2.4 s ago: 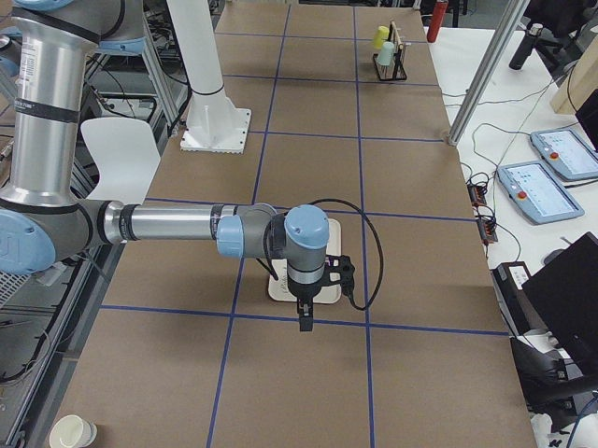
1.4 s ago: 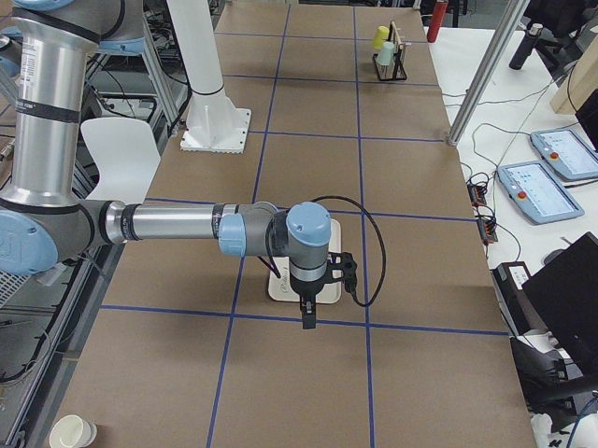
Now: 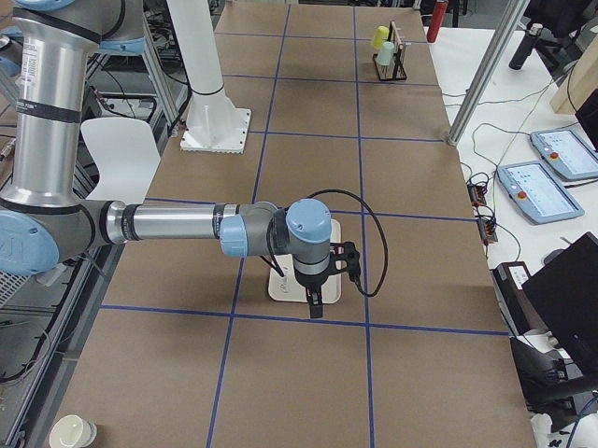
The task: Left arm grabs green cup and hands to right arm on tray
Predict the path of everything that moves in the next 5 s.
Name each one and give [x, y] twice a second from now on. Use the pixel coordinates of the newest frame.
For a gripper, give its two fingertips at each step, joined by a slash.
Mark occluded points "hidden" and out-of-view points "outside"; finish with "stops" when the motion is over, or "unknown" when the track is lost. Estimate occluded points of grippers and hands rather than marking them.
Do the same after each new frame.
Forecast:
pale green cup: [385, 53] [385, 53] [385, 53] [385, 53] [385, 53] [385, 53] [385, 53] [385, 53] [385, 53] [388, 47] [392, 40]
robot's left gripper: [366, 0]/[359, 8] [373, 13]/[368, 20] [377, 26]/[373, 33] [383, 36]/[380, 45] [389, 40]/[387, 50] [388, 44]/[386, 55] [387, 44]/[385, 56] [386, 45]/[384, 56] [386, 47]/[385, 56] [387, 46]/[386, 54] [391, 36]/[390, 43]

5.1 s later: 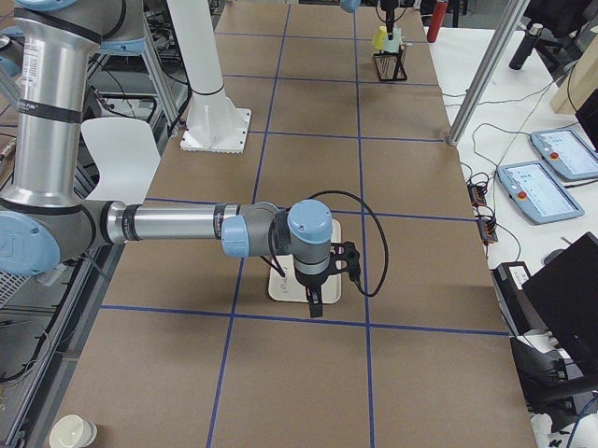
pale green cup: [392, 39] [384, 25] [381, 25] [379, 27] [377, 29] [366, 37] [355, 45] [345, 44] [335, 41] [326, 38] [324, 39]
robot's left gripper: [391, 33]/[390, 40] [383, 17]/[382, 23] [378, 14]/[378, 19] [377, 21]/[379, 24] [372, 28]/[377, 25] [358, 40]/[364, 34] [350, 44]/[356, 37] [337, 49]/[343, 41] [324, 42]/[331, 32] [321, 39]/[328, 28] [320, 38]/[327, 27]
robot's right gripper: [310, 279]/[315, 311] [310, 279]/[315, 310] [311, 267]/[316, 299] [328, 237]/[329, 268] [339, 191]/[337, 221] [345, 156]/[343, 186] [349, 127]/[348, 157] [348, 94]/[347, 124] [339, 69]/[337, 99] [330, 48]/[327, 77] [321, 37]/[318, 64]

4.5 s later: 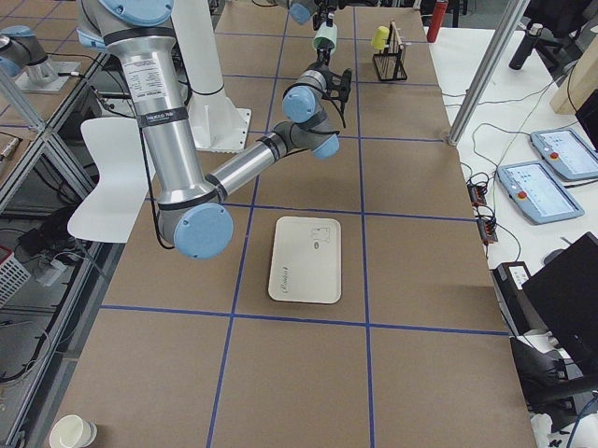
pale green cup: [325, 38] [324, 39] [323, 39] [321, 38] [320, 36] [318, 35] [318, 35] [318, 35] [320, 38] [327, 45] [338, 53]
robot's left gripper: [321, 39]/[328, 28] [320, 38]/[327, 27] [315, 39]/[323, 28] [310, 37]/[318, 26] [309, 36]/[317, 25] [309, 37]/[317, 25] [308, 37]/[316, 25] [308, 37]/[315, 26] [308, 37]/[316, 25] [309, 39]/[316, 21] [312, 42]/[317, 26]
robot's right gripper: [330, 47]/[327, 76] [321, 36]/[318, 64] [320, 26]/[317, 53] [320, 24]/[317, 50] [319, 22]/[315, 48] [319, 17]/[316, 43] [322, 15]/[319, 42] [323, 19]/[320, 36] [320, 22]/[319, 34] [321, 32]/[321, 33] [334, 45]/[334, 46]

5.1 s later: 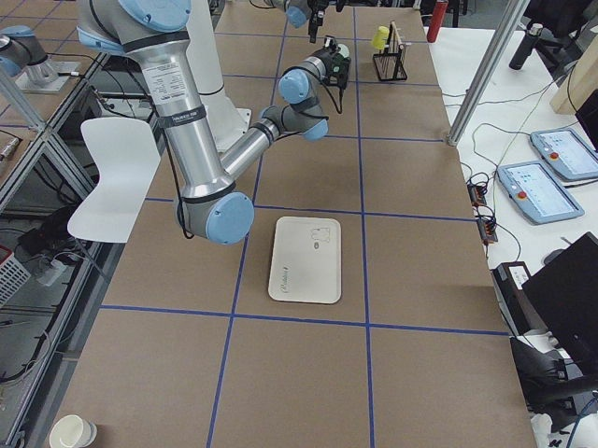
pale green cup: [339, 54] [347, 88] [355, 121] [345, 154] [331, 187] [317, 220] [311, 244] [308, 257] [308, 258] [308, 258] hidden
robot's left gripper: [312, 43]/[318, 27] [325, 50]/[331, 37] [341, 55]/[344, 51] [351, 46]/[349, 48] [351, 23]/[344, 30] [344, 5]/[337, 11] outside/[335, 4] outside/[335, 3] outside/[333, 3] outside/[329, 0] outside
robot's right gripper: [338, 49]/[338, 50] [359, 80]/[359, 81] [362, 111]/[362, 112] [340, 142]/[339, 142] [320, 172]/[320, 173] [316, 208]/[316, 208] [311, 240]/[311, 241] [308, 236]/[308, 247] [313, 227]/[316, 251] [316, 246]/[324, 273] [308, 281]/[317, 312]

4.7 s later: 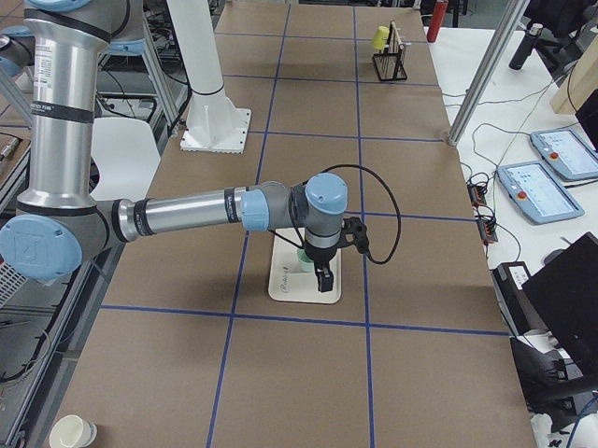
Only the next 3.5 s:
robot's right gripper: [313, 260]/[322, 289] [303, 292]/[312, 325] [299, 301]/[308, 335] [297, 307]/[304, 341] [298, 309]/[304, 342] [303, 305]/[309, 339] stops

